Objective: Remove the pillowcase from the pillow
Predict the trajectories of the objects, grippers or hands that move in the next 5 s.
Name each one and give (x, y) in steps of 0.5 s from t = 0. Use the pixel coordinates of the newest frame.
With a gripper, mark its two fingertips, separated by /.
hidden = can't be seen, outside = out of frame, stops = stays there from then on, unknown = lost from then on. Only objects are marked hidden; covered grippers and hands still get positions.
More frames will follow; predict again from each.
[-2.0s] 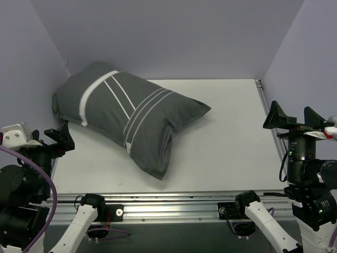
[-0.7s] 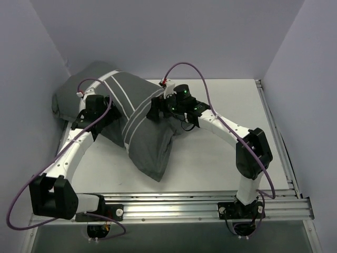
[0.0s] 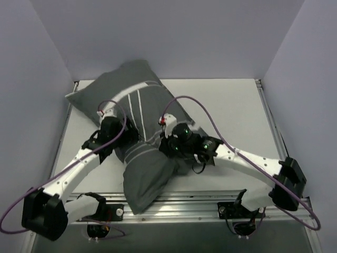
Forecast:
grey and blue pillowcase: (142, 129) (162, 147) (162, 148) (162, 146) (176, 135) (200, 122) (180, 146) (176, 150) (171, 151) (169, 153) (175, 142)
robot's left gripper: (124, 141)/(139, 134) (120, 145)/(136, 139) (130, 122)/(145, 117) (134, 130)/(148, 125) (141, 127)/(155, 122) (163, 124)/(177, 122) (124, 149)/(138, 141) (107, 132)/(124, 125) (127, 87)/(144, 85) (132, 102)/(147, 99) (120, 131)/(133, 124)
robot's right gripper: (159, 149)/(160, 149) (157, 143)/(172, 132) (201, 104)/(217, 110) (181, 118)/(192, 122) (183, 112)/(184, 112) (175, 93)/(176, 92) (147, 131)/(149, 130) (130, 143)/(143, 134) (168, 127)/(188, 121) (172, 148)/(191, 144) (174, 123)/(191, 122)

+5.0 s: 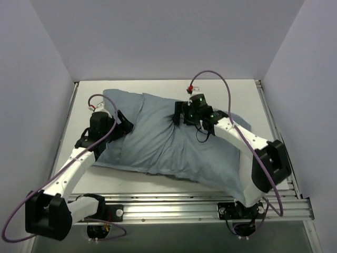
grey and blue pillowcase: (176, 141) (169, 135) (168, 135) (169, 140) (167, 144) (156, 137) (152, 131) stops
robot's left gripper: (121, 133)/(134, 126) (127, 156)/(142, 152) (127, 102)/(144, 100) (135, 116)/(150, 113) (140, 151)/(155, 148) (143, 158)/(157, 155) (133, 144)/(148, 139) (125, 109)/(142, 108) (154, 103)/(171, 112) (170, 109)/(186, 122) (175, 113)/(188, 126)
robot's right gripper: (173, 120)/(190, 119) (167, 98)/(183, 97) (192, 117)/(212, 118) (193, 137)/(211, 140) (169, 113)/(185, 112) (150, 109)/(165, 105) (153, 100)/(168, 97) (162, 90)/(181, 86) (192, 103)/(214, 104) (193, 131)/(211, 134) (194, 131)/(210, 136)

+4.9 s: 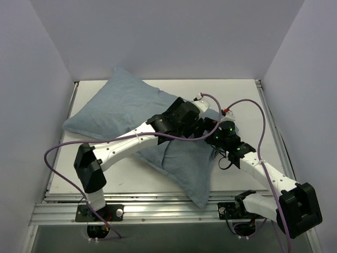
grey and blue pillowcase: (151, 130) (151, 130) (150, 129) (149, 129) (149, 130) (149, 130) (151, 131) (146, 133) (137, 134) stops
white pillow: hidden hidden (151, 127) (150, 127) (150, 128) (151, 128) (152, 129) (148, 130) (139, 131) stops
robot's left gripper: (174, 112)/(188, 125) (170, 107)/(183, 119) (147, 98)/(162, 107) (144, 112)/(159, 116) (145, 117)/(161, 118) (145, 119)/(160, 119) (148, 120)/(163, 119) (146, 122)/(162, 121) (149, 114)/(167, 118) (175, 115)/(187, 129) (178, 118)/(188, 133)
robot's right gripper: (194, 131)/(210, 136) (195, 132)/(210, 136) (196, 132)/(211, 136) (198, 128)/(215, 132) (174, 114)/(194, 114) (192, 121)/(209, 124) (211, 133)/(222, 139) (201, 133)/(202, 134) (191, 128)/(192, 128) stops

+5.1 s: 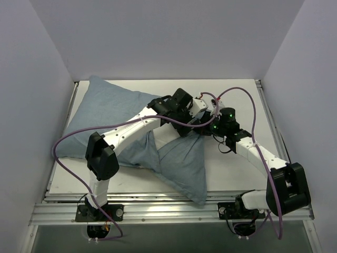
grey and blue pillowcase: (137, 134) (136, 134) (134, 137) (132, 141) (132, 143) (132, 145) (133, 141) (130, 135) (130, 135) (129, 136) (126, 140)
white pillow: (139, 131) (138, 131) (137, 134) (136, 136) (136, 138) (136, 139) (137, 136) (135, 131) stops
robot's left gripper: (178, 120)/(187, 133) (179, 126)/(179, 126) (172, 129)/(172, 129) (163, 133)/(163, 133) (157, 138)/(157, 138) (159, 131)/(159, 131) (174, 107)/(174, 107) (175, 101)/(175, 101) (174, 104)/(174, 104) (172, 105)/(172, 105) (164, 98)/(164, 98)
robot's right gripper: (191, 127)/(192, 127) (192, 125)/(194, 125) (207, 122)/(208, 123) (205, 121)/(206, 122) (207, 119)/(208, 120) (205, 125)/(206, 126) (199, 129)/(201, 130) (195, 136)/(200, 137) (183, 118)/(198, 121) (192, 134)/(199, 136) (208, 139)/(209, 140)

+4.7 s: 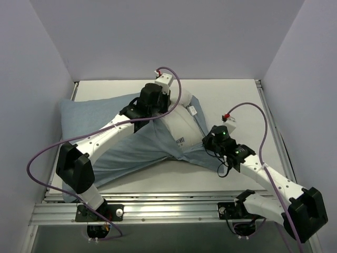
grey and blue pillowcase: (126, 138) (126, 142) (126, 141) (133, 139) (142, 138) (142, 137) (148, 128) (149, 124) (147, 123) stops
white pillow: (135, 132) (136, 132) (139, 131) (145, 131) (153, 133) (153, 133) (153, 123) (152, 118) (151, 116) (149, 114) (147, 113)
robot's left gripper: (169, 101)/(169, 101) (159, 95)/(159, 95) (159, 92)/(159, 92) (177, 91)/(177, 91) (178, 92)/(193, 96) (129, 129)/(147, 126) (128, 116)/(144, 110) (136, 124)/(151, 122) (150, 158)/(163, 161) (158, 159)/(158, 159) (148, 149)/(148, 149)
robot's right gripper: (204, 140)/(206, 141) (210, 139)/(211, 140) (200, 141)/(201, 142) (197, 140)/(208, 140) (194, 126)/(213, 125) (187, 132)/(204, 130) (183, 139)/(185, 138) (175, 142)/(176, 142) (172, 133)/(173, 133) (172, 133)/(173, 132) (177, 120)/(179, 120)

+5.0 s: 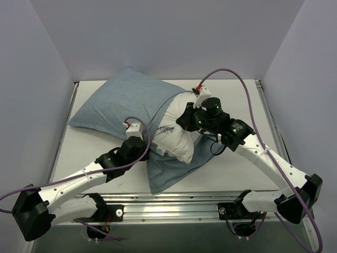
grey and blue pillowcase: (145, 122) (143, 122) (143, 122) (146, 121) (147, 120) (144, 116) (138, 111) (138, 108) (137, 106) (134, 106) (132, 108)
white pillow: (147, 113) (145, 115) (143, 116) (147, 116) (148, 114) (148, 106) (144, 101) (144, 101) (145, 99) (149, 102) (151, 110)
robot's left gripper: (148, 149)/(148, 149) (125, 150)/(125, 150) (133, 148)/(133, 148) (144, 149)/(144, 149) (147, 150)/(147, 150) (148, 147)/(148, 147) (141, 145)/(154, 142) (154, 145)/(162, 143) (157, 140)/(157, 140) (152, 138)/(152, 138) (146, 142)/(147, 142)
robot's right gripper: (177, 120)/(179, 120) (210, 83)/(211, 82) (169, 153)/(183, 148) (164, 165)/(181, 159) (167, 160)/(182, 157) (166, 142)/(168, 141) (160, 125)/(161, 124) (159, 124)/(161, 123) (158, 115)/(160, 114) (164, 101)/(166, 100) (179, 125)/(181, 124)

